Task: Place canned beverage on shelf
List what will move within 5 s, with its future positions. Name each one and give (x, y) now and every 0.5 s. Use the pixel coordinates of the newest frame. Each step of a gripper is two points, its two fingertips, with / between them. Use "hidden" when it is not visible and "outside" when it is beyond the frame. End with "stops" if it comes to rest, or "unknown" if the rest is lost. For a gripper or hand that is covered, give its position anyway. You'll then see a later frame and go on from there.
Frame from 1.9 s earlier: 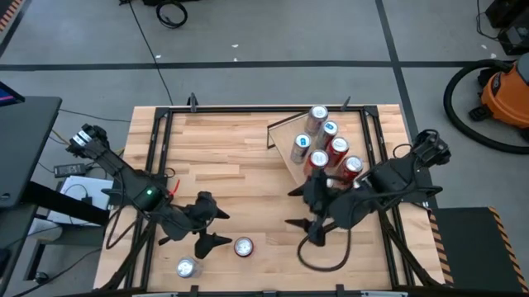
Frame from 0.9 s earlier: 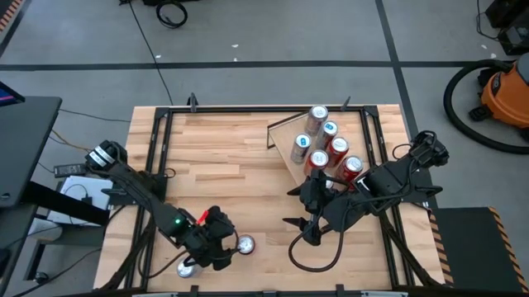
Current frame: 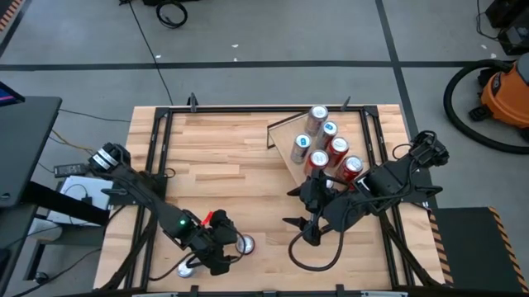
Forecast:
red soda can: (246, 244) (246, 242) (253, 237) (261, 233) (266, 230) (273, 228) (276, 228) (276, 228) hidden hidden hidden
robot's left gripper: (236, 233)/(238, 257) (233, 225)/(237, 248) (237, 214)/(245, 235) (240, 218)/(247, 240) (248, 209)/(256, 229) (255, 212)/(263, 233) (247, 212)/(255, 233) (239, 213)/(246, 234) (231, 215)/(236, 237) (227, 213)/(231, 235) (226, 213)/(230, 234)
robot's right gripper: (283, 220)/(288, 194) (283, 220)/(288, 195) (283, 220)/(288, 195) (282, 219)/(288, 194) (282, 219)/(288, 194) (281, 226)/(286, 201) (278, 237)/(281, 212) (277, 242)/(279, 216) (272, 243)/(272, 216) (271, 240)/(270, 214) (274, 244)/(271, 219)

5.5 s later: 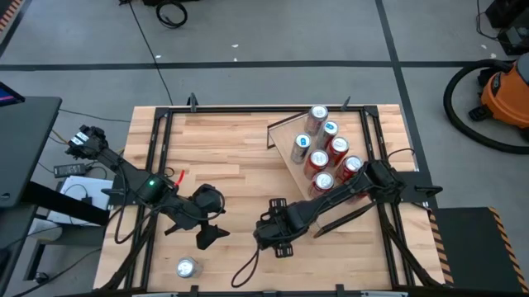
robot's left gripper: (225, 212)/(229, 234) (225, 212)/(229, 234) (225, 212)/(229, 234) (225, 212)/(229, 234) (225, 211)/(230, 233) (225, 211)/(230, 233) (225, 211)/(230, 233) (225, 211)/(230, 233) (225, 215)/(230, 236) (180, 258)/(178, 279) (176, 253)/(180, 271)
robot's right gripper: (276, 238)/(274, 219) (280, 237)/(280, 216) (295, 239)/(296, 215) (318, 220)/(321, 198) (329, 217)/(333, 196) (328, 219)/(334, 194) (324, 215)/(330, 190) (327, 194)/(336, 171) (314, 174)/(327, 155) (295, 180)/(305, 156) (270, 183)/(279, 158)

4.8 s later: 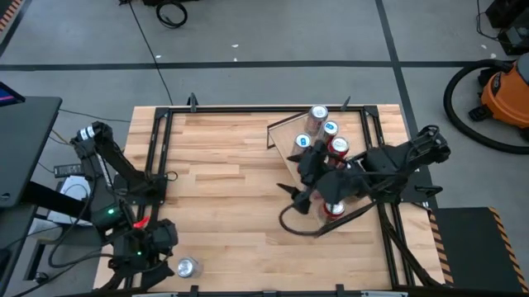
slim silver can: (189, 267) (189, 267) (189, 267) (189, 267) (189, 267) hidden hidden hidden hidden (246, 198) (249, 199)
robot's left gripper: (171, 256)/(173, 275) (171, 259)/(174, 276) (169, 261)/(170, 280) (175, 261)/(182, 283) (183, 257)/(194, 278) (185, 258)/(195, 275) (196, 246)/(203, 263) (220, 220)/(223, 239) (234, 201)/(235, 218) (251, 191)/(247, 209) (251, 190)/(247, 208)
robot's right gripper: (278, 183)/(289, 158) (268, 174)/(278, 148) stops

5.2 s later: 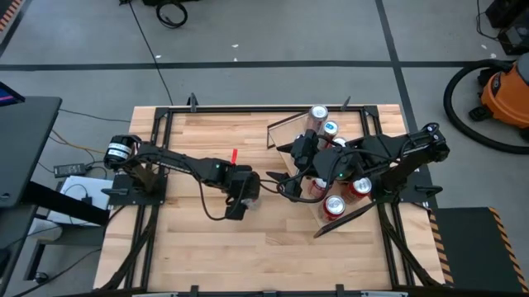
robot's left gripper: (250, 190)/(247, 208) (249, 187)/(248, 205) (246, 184)/(246, 205) (230, 184)/(234, 204) (242, 190)/(248, 211) (239, 182)/(246, 202) (228, 178)/(236, 198) (224, 183)/(231, 201) (241, 196)/(245, 211) (242, 203)/(249, 216) (242, 196)/(250, 209)
robot's right gripper: (266, 173)/(277, 149) (266, 175)/(277, 151) (266, 175)/(276, 151) (266, 174)/(277, 150) (268, 179)/(277, 155) stops

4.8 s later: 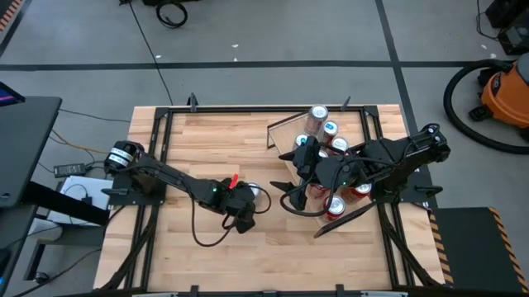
robot's left gripper: (242, 200)/(249, 213) (242, 189)/(250, 202) (235, 203)/(239, 218) (227, 208)/(231, 222) (236, 209)/(241, 221) (238, 199)/(243, 206) (245, 200)/(250, 206) (245, 200)/(250, 206) (246, 197)/(251, 202) (244, 192)/(250, 197) (243, 183)/(249, 187)

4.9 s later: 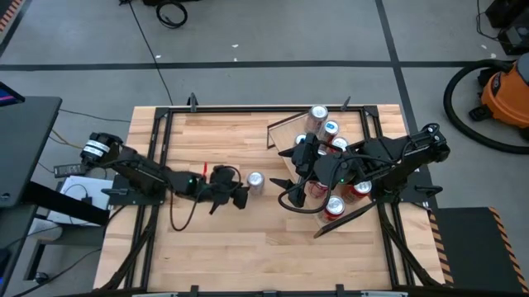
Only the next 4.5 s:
robot's left gripper: (243, 184)/(250, 188) (242, 185)/(248, 190) (248, 191)/(248, 196) (233, 206)/(232, 213) (222, 198)/(225, 205) (217, 186)/(222, 192) (214, 180)/(220, 186) stops
robot's right gripper: (270, 179)/(279, 154) (271, 180)/(280, 155) (251, 186)/(258, 164) (234, 196)/(244, 173) (240, 199)/(244, 174) (249, 189)/(247, 166) (249, 187)/(248, 164) (258, 192)/(255, 171) (256, 191)/(254, 173) (252, 187)/(250, 169)

